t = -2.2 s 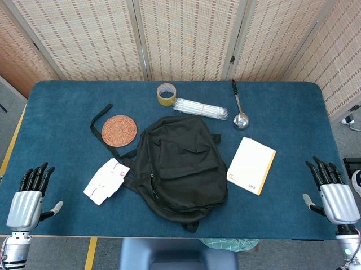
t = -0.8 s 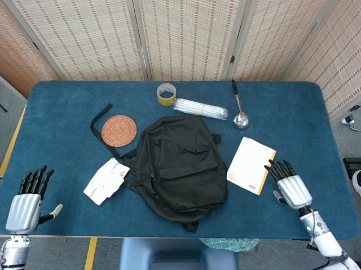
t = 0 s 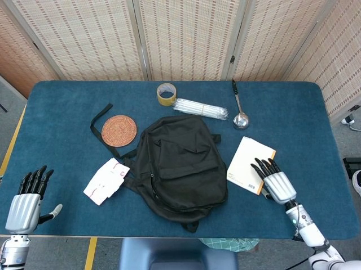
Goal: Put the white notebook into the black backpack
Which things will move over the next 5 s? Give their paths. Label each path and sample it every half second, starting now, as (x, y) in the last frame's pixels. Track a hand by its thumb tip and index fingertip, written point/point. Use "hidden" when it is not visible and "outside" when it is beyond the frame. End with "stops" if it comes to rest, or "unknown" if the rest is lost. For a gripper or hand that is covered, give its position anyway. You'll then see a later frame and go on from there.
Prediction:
white notebook: (251, 165) (248, 159) (244, 149) (243, 143) (244, 139) (244, 139) (239, 142) (236, 141) (239, 132) (241, 128) (242, 129)
left robot hand: (61, 205)/(53, 170) (60, 205)/(52, 170) (60, 205)/(51, 171) (59, 206)/(50, 171) (59, 206)/(50, 171) (60, 206)/(51, 171) (71, 202)/(67, 167) (96, 200)/(104, 167) (133, 208)/(151, 179) (161, 214)/(183, 190) (175, 213)/(195, 189)
right robot hand: (261, 188)/(251, 164) (256, 181)/(247, 157) (245, 169)/(236, 148) (237, 160)/(231, 143) (237, 154)/(234, 149) (238, 155)/(237, 152) (245, 150)/(245, 147) (253, 142)/(253, 138) (259, 135)/(258, 131) (262, 132)/(260, 127) (262, 132)/(261, 127)

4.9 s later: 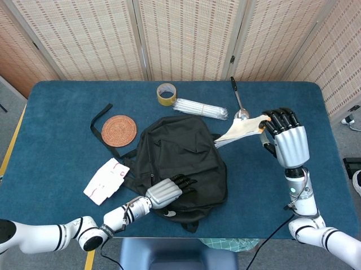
white notebook: (242, 129) (244, 128) (243, 129) (234, 139) (215, 162) (192, 179) (174, 184) (175, 190) (183, 195) (183, 194) (178, 183)
left robot hand: (174, 213)/(195, 190) (179, 210)/(195, 186) (186, 200)/(193, 183) (185, 182)/(191, 169) (182, 158)/(187, 147) (180, 142)/(184, 133) (180, 137)/(183, 127) (178, 136)/(182, 127) (176, 137)/(179, 127) stops
right robot hand: (262, 132)/(261, 127) (263, 131)/(262, 127) (262, 133)/(261, 128) (256, 144)/(255, 138) (240, 169)/(237, 160) (215, 182)/(211, 174) (193, 186)/(188, 180) (190, 193)/(185, 188) (199, 203)/(194, 198) (201, 203)/(197, 198) (198, 191)/(193, 186)

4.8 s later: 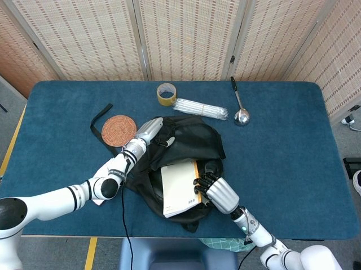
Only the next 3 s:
white notebook: (180, 188) (174, 175) (174, 173) (177, 174) hidden hidden hidden
left robot hand: (174, 138)/(177, 128) (174, 138)/(177, 128) (172, 138)/(174, 127) (171, 142)/(171, 128) (153, 155)/(156, 129) (101, 151)/(101, 126) (64, 169)/(60, 144)
right robot hand: (200, 196)/(196, 192) (193, 182)/(188, 177) (195, 183)/(186, 172) (202, 183)/(188, 164) (242, 184)/(233, 164) (278, 178)/(273, 149) (303, 179)/(305, 148)

